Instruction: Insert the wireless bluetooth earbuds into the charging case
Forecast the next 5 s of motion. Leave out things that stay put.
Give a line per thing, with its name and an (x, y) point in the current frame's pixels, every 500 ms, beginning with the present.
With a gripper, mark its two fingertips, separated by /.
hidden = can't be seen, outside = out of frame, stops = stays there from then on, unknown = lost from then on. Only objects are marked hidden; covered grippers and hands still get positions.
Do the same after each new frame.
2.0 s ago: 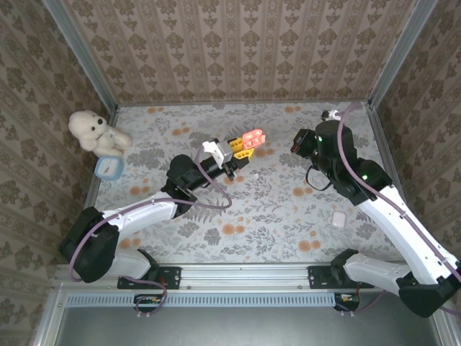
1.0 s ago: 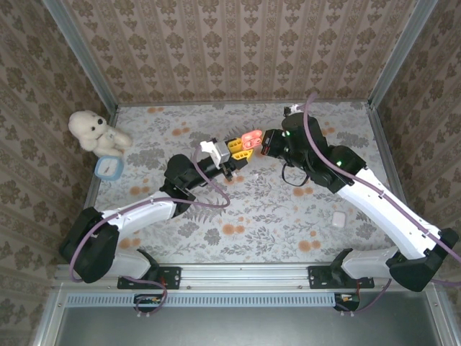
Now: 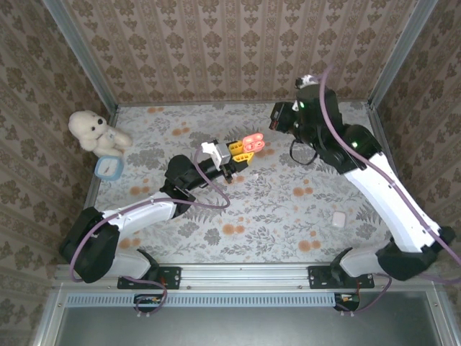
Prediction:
pink charging case: (253, 143) (254, 145) (254, 150) (268, 146) (282, 149) hidden (291, 172) stops
robot's left gripper: (250, 147)/(252, 152) (251, 149)/(253, 154) (252, 152)/(254, 157) (262, 143)/(265, 146) (285, 157)/(288, 158) (286, 160)/(292, 161) (283, 160)/(290, 162) (222, 104)/(239, 108) (159, 129)/(186, 127) (187, 140)/(211, 139) (200, 139)/(223, 139)
robot's right gripper: (276, 110)/(276, 110) (250, 122)/(250, 122) (255, 139)/(255, 139) (292, 148)/(303, 153) (293, 160)/(313, 169) (294, 160)/(314, 170) (294, 160)/(314, 170) (292, 155)/(317, 167) (297, 154)/(324, 164) (353, 176)/(368, 200) (336, 197)/(350, 218)

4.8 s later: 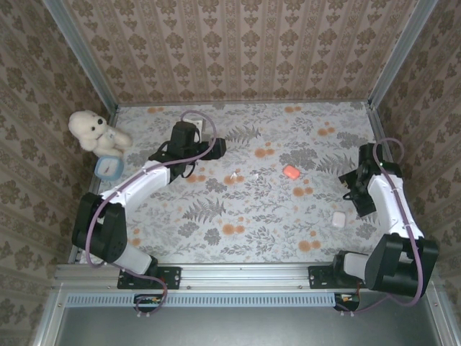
white charging case: (339, 219) (337, 219) (335, 218) (333, 218) (333, 218) (331, 219) (305, 224) (298, 225) (283, 219) (269, 213) (269, 213)
robot's left gripper: (198, 144)/(221, 144) (199, 137)/(222, 137) (198, 135)/(221, 135) (200, 136)/(223, 136) (205, 137)/(228, 139) (203, 133)/(226, 136) (206, 133)/(230, 138) (210, 135)/(234, 140) (209, 137)/(233, 143) stops
robot's right gripper: (346, 187)/(359, 209) (330, 202)/(344, 222) (322, 202)/(337, 221) (318, 188)/(333, 208) (332, 194)/(348, 214) (325, 196)/(340, 215) (296, 205)/(313, 223) (275, 194)/(295, 210) (291, 215)/(310, 231) (237, 180)/(257, 190) (255, 195)/(280, 202)

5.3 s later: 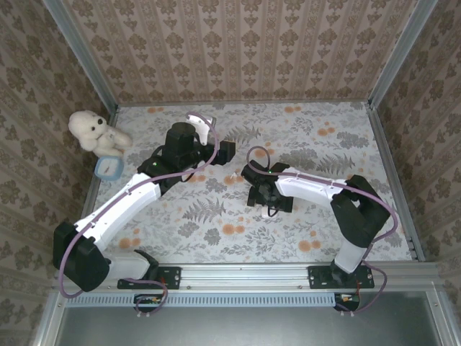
white charging case: (269, 213) (269, 212) (269, 212) (269, 211) (258, 207) (257, 188) (257, 180) (255, 177) (254, 174) stops
robot's left gripper: (208, 137)/(232, 144) (208, 138)/(232, 145) (207, 145)/(231, 152) (204, 157)/(227, 161) (204, 168)/(225, 172) (217, 174)/(232, 178) (236, 182)/(246, 184) (248, 176)/(256, 179) (250, 174)/(257, 176) (252, 173)/(256, 174) (253, 171)/(255, 171)
robot's right gripper: (257, 203)/(283, 207) (258, 210)/(279, 211) (258, 211)/(277, 211) (261, 212)/(276, 211) (252, 204)/(266, 209) (254, 178)/(265, 187) (255, 169)/(264, 180) (253, 167)/(261, 179) (253, 167)/(261, 179) (253, 167)/(261, 179) (257, 154)/(269, 173)

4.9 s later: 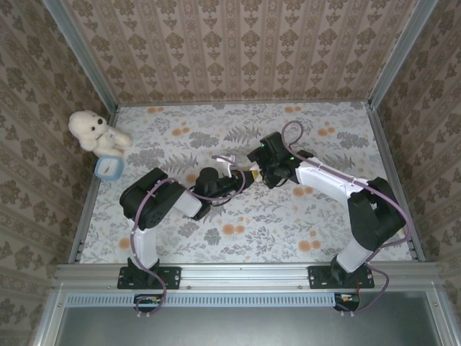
white charging case: (254, 173) (248, 167) (247, 171) (246, 175) (243, 173) (240, 168) (239, 167) (243, 168) stops
robot's left gripper: (253, 173)/(256, 173) (245, 166)/(247, 166) (245, 170)/(247, 172) (244, 174)/(246, 175) (240, 171)/(242, 172) (236, 166)/(238, 168) (236, 165)/(237, 167) (240, 167)/(241, 169) stops
robot's right gripper: (252, 160)/(264, 178) (278, 150)/(293, 164) (261, 166)/(276, 169) (250, 172)/(264, 173) (260, 168)/(273, 172) (265, 163)/(278, 169) (262, 165)/(273, 173) (254, 167)/(262, 169) (251, 169)/(257, 171) (250, 170)/(255, 171) (250, 169)/(252, 170)

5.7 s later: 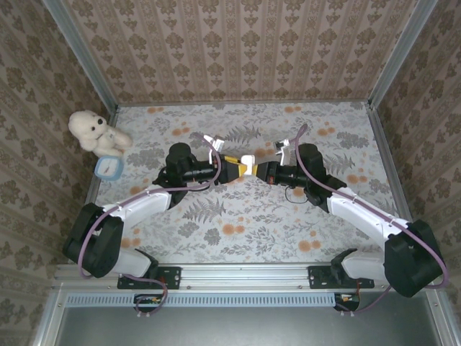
white charging case: (247, 165) (246, 166) (245, 168) (244, 170) (243, 173) (243, 172) (235, 164) (227, 155) (218, 146) (195, 134) (178, 127)
robot's left gripper: (243, 164)/(246, 168) (233, 161)/(240, 166) (225, 141)/(234, 151) (230, 160)/(234, 166) (238, 170)/(241, 174) (240, 173)/(242, 176) (241, 174)/(241, 176) (230, 160)/(231, 162) (217, 149)/(220, 152) (190, 132)/(195, 133) (178, 131)/(183, 132)
robot's right gripper: (253, 170)/(253, 170) (257, 171)/(257, 171) (253, 167)/(254, 167) (249, 172)/(249, 172) (249, 174)/(249, 173) (248, 173)/(249, 172) (249, 173)/(249, 173) (257, 164)/(271, 162) (250, 176)/(266, 180) (229, 170)/(244, 176) (228, 171)/(242, 176)

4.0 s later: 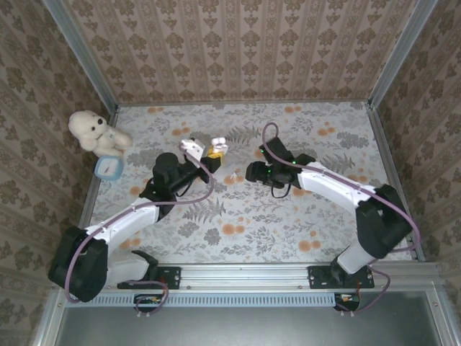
white charging case: (218, 146) (195, 134) (178, 127) (174, 127) (177, 129) (178, 130) (179, 131) stops
white earbud: (233, 175) hidden hidden hidden hidden (233, 172) (232, 174) (231, 178) (230, 182) (232, 183) (231, 191)
robot's left gripper: (217, 150)/(221, 153) (190, 133)/(195, 134) (178, 131)/(183, 132) (176, 132)/(181, 133) (178, 134)/(182, 134) (179, 136)/(184, 136) (181, 136)/(185, 137) stops
robot's right gripper: (250, 176)/(266, 180) (229, 170)/(245, 176) (228, 171)/(242, 176) (235, 176)/(247, 180) (235, 176)/(249, 180) (232, 167)/(247, 168) (228, 169)/(242, 170) (226, 175)/(240, 177) (226, 179)/(242, 179) (231, 178)/(246, 179) (227, 189)/(242, 189)

